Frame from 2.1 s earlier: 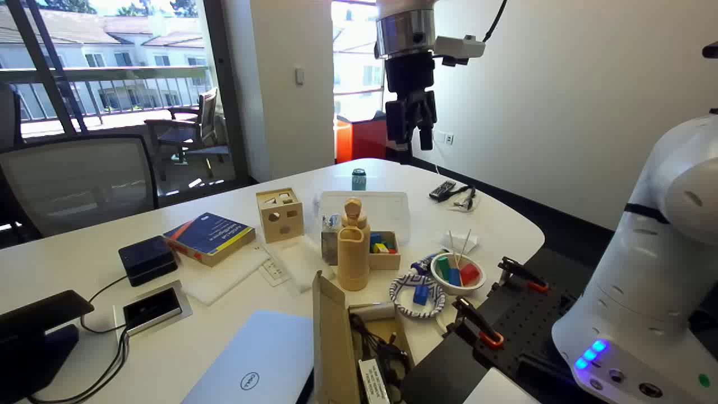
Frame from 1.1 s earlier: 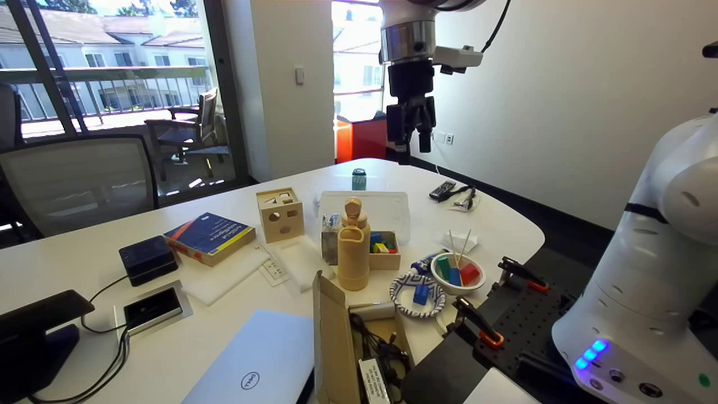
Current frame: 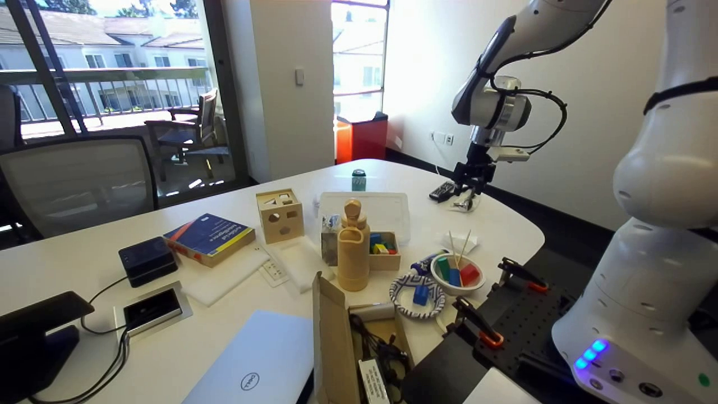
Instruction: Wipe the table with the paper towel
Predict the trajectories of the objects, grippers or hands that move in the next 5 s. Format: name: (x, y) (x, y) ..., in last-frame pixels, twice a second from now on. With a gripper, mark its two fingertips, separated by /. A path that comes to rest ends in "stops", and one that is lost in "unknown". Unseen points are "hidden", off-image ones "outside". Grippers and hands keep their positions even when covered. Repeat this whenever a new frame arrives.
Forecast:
white paper towel: (459, 241) (459, 241) (459, 241) (460, 242) (462, 241) (444, 230) (425, 220) (420, 232) (415, 244) (413, 250) (413, 251)
gripper: (477, 193)/(458, 195) (479, 224)/(458, 224) (480, 234)/(459, 232) (476, 243)/(458, 241) (471, 241)/(466, 241) (454, 228)/(454, 228) (430, 215)/(429, 215) (425, 232)/(425, 232) (422, 244)/(422, 244) (416, 252)/(416, 252) (424, 246)/(424, 246)

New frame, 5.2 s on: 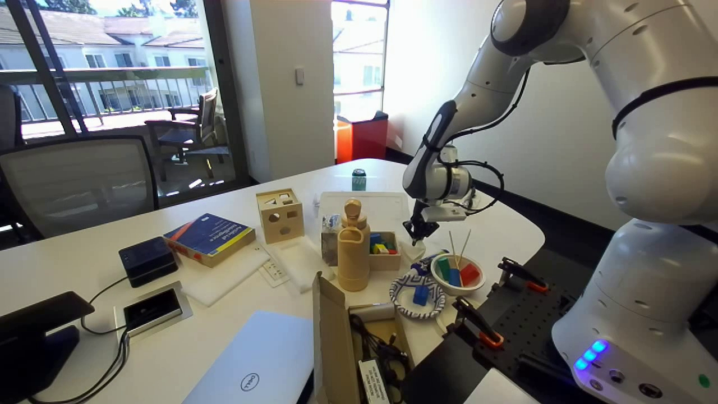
white paper towel: (413, 251) (415, 250) (417, 249) (425, 249) (428, 247) (430, 247) (441, 245) (452, 243) (461, 246) (465, 248) (472, 253)
gripper: (417, 246)/(416, 246) (419, 254)/(419, 254) (424, 244)/(424, 244) (430, 250)/(430, 250) (436, 243)/(436, 243) (431, 243)/(431, 243) (452, 239)/(452, 239) (453, 239)/(453, 239) (469, 244)/(468, 244) (465, 245)/(464, 245) (478, 252)/(478, 252)

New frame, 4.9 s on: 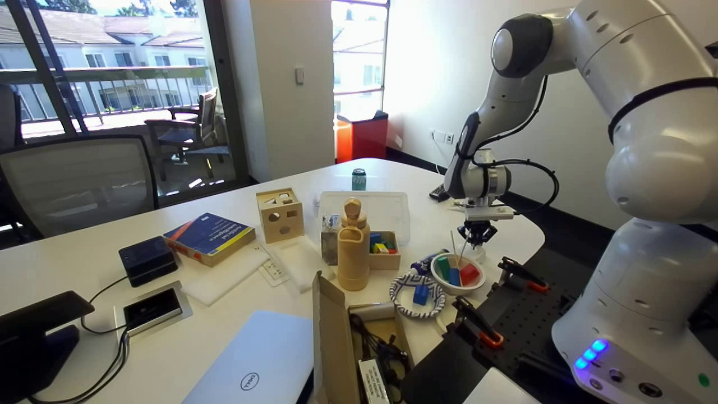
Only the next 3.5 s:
white paper towel: (473, 252) (466, 253) (462, 252) (460, 248) (440, 238) (430, 235) stops
gripper: (477, 252)/(476, 252) (467, 252)/(467, 252) (473, 256)/(472, 256) (462, 244)/(462, 244) (445, 233)/(445, 233) (435, 232)/(434, 232) (441, 231)/(430, 230) (449, 225)/(427, 223)

